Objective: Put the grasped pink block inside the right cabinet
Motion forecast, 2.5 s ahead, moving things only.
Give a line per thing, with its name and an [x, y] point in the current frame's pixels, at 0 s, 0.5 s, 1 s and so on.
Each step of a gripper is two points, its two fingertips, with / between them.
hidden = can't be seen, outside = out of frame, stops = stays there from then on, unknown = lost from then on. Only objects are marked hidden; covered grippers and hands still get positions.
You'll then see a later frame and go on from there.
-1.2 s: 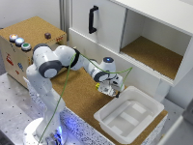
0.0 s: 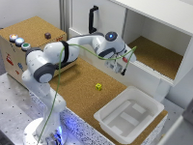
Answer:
pink block: [125, 60] [133, 57] [140, 55] [141, 56] [142, 57] [142, 58]
gripper: [128, 58]/[124, 56] [139, 51]/[136, 49] [145, 53]/[142, 51] [145, 55]/[141, 53] [145, 54]/[136, 49] [139, 61]/[129, 55]

